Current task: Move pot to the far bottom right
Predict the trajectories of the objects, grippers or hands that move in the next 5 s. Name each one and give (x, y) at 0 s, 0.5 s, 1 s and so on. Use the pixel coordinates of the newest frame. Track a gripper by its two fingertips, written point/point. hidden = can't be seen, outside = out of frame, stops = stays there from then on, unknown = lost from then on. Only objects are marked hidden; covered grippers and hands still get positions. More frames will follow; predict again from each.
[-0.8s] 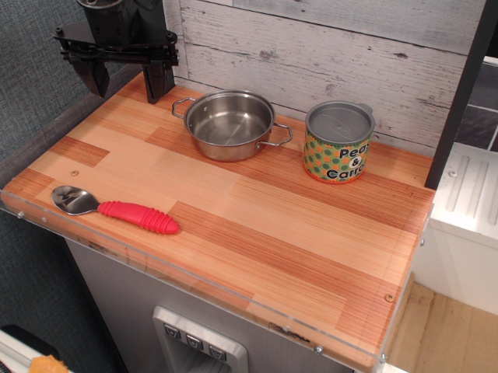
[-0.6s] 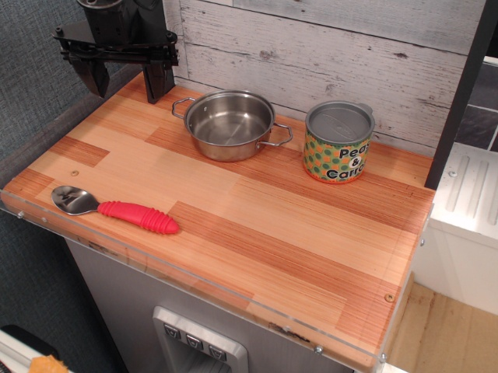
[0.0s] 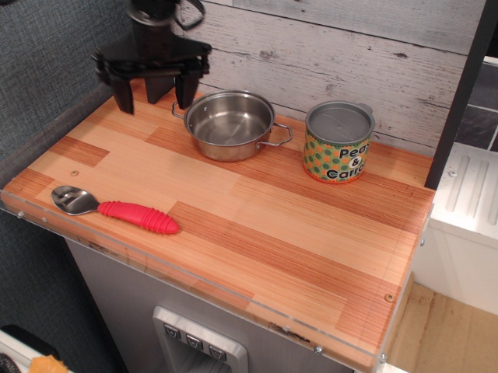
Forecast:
silver pot with two handles: (230, 125) (230, 125) (230, 125) (234, 123) (231, 119) (217, 115) (207, 125) (243, 164) (303, 209) (343, 240) (346, 251)
black robot gripper: (130, 113)/(184, 108) (167, 143)/(211, 124) (186, 159)/(225, 137) (196, 154)/(218, 141) (199, 150)/(209, 141) (175, 142)/(187, 132) (156, 146)/(170, 138) (187, 177)/(200, 174) (244, 211)/(256, 213) (282, 237)/(294, 240) (284, 247)/(296, 252)

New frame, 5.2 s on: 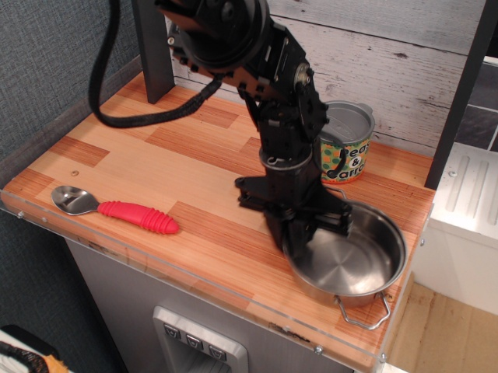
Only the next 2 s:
black robot gripper: (282, 250)/(295, 256) (255, 236)/(300, 248) (228, 196)/(289, 211) (190, 150)/(249, 163) (138, 103)/(193, 112)

